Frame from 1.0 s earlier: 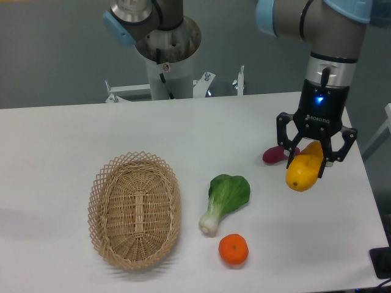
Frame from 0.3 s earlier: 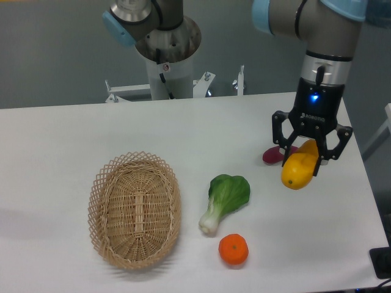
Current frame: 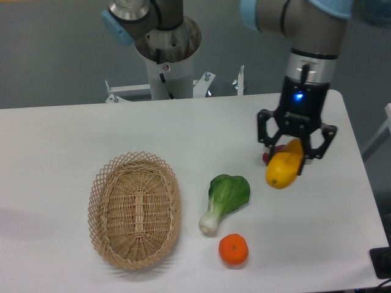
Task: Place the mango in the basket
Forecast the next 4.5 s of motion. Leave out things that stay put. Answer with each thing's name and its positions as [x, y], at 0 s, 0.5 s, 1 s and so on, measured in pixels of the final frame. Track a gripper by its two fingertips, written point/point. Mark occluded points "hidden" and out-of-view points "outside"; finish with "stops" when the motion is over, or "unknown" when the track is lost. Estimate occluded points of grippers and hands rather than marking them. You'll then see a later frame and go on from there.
yellow mango: [285, 164] [211, 182] [157, 189] [142, 192] [129, 195] [127, 197] [129, 200] stops
gripper: [295, 172]/[278, 167] [221, 188]/[206, 183] [161, 198]/[149, 192] [143, 201]/[132, 195] [133, 205]/[122, 199] [130, 207]/[120, 201] [136, 212]/[110, 195] [170, 225]/[136, 210] [249, 202]/[210, 189] [311, 167]/[274, 147]

